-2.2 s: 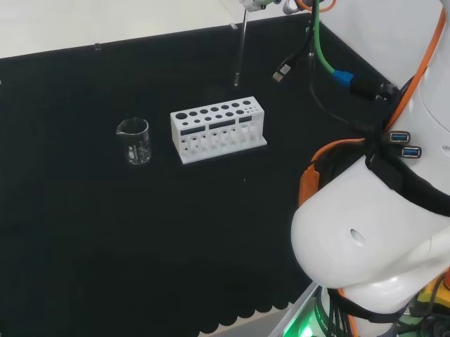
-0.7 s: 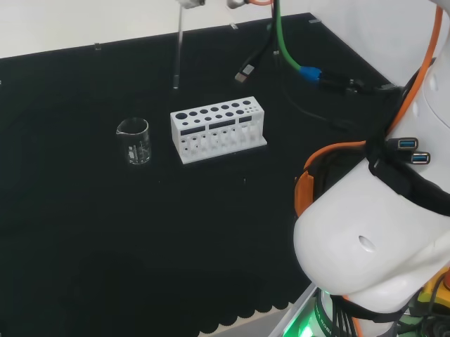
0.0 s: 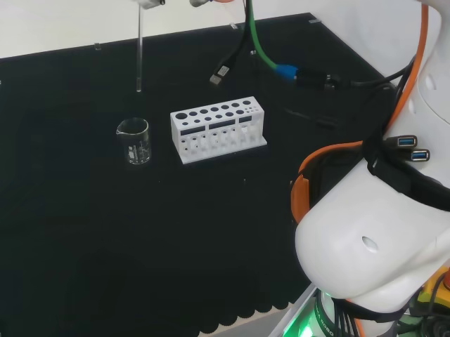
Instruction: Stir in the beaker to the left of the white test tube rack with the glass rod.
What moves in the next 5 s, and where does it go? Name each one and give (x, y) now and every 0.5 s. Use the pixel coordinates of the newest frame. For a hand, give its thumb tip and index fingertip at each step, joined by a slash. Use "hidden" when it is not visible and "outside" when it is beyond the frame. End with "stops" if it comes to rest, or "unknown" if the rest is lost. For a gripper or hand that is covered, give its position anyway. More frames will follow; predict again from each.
glass rod: (140, 44) (128, 53) (131, 61) (135, 70) (136, 80) (137, 91) (142, 99) (137, 104) (133, 102) (135, 100) (141, 102)
robot hand: (144, 5)/(137, 0) (132, 13)/(124, 7) (135, 22)/(127, 17) (139, 33)/(131, 27) (140, 46)/(132, 40) (141, 58)/(133, 53) (146, 68)/(139, 63) (141, 74)/(134, 69) (136, 72)/(129, 67) (139, 70)/(131, 65) (145, 73)/(138, 68)

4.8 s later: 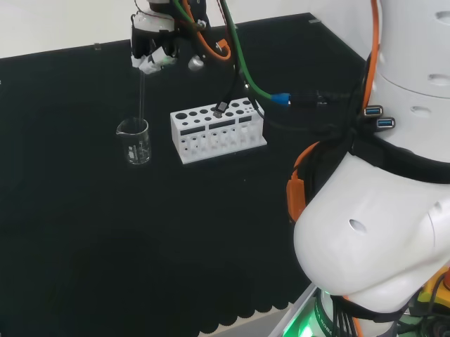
glass rod: (142, 100) (140, 106) (132, 106) (130, 107) (132, 108) (134, 109) (138, 105) (141, 101) (142, 107) (134, 110) (129, 108)
robot hand: (146, 70)/(139, 65) (144, 77)/(136, 72) (135, 78)/(127, 73) (132, 79)/(124, 74) (135, 80)/(127, 75) (137, 81)/(129, 76) (141, 76)/(133, 71) (144, 72)/(136, 67) (146, 78)/(138, 73) (136, 82)/(128, 77) (131, 80)/(123, 75)

